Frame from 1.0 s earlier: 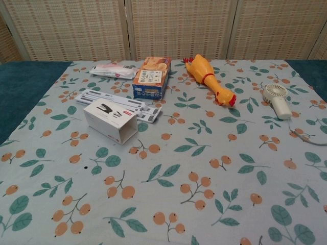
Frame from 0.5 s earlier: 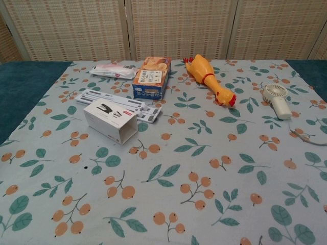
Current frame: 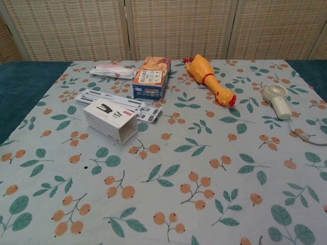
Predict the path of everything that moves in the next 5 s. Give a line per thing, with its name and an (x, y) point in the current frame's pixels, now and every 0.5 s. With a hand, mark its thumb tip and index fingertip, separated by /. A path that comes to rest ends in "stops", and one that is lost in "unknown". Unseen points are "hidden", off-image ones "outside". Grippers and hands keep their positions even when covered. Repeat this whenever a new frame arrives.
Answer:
robot hand: outside (326, 96)/(311, 78) (323, 101)/(302, 85) (318, 105)/(298, 88) (309, 110)/(290, 94) (301, 110)/(284, 95) (302, 110)/(285, 95) (300, 111)/(284, 95) (298, 113)/(282, 97) stops

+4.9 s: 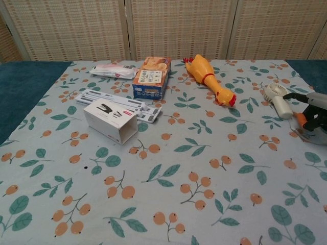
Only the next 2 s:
robot hand: (299, 115)/(284, 97) (298, 115)/(284, 97) (296, 114)/(283, 97) (321, 92)/(300, 73) outside

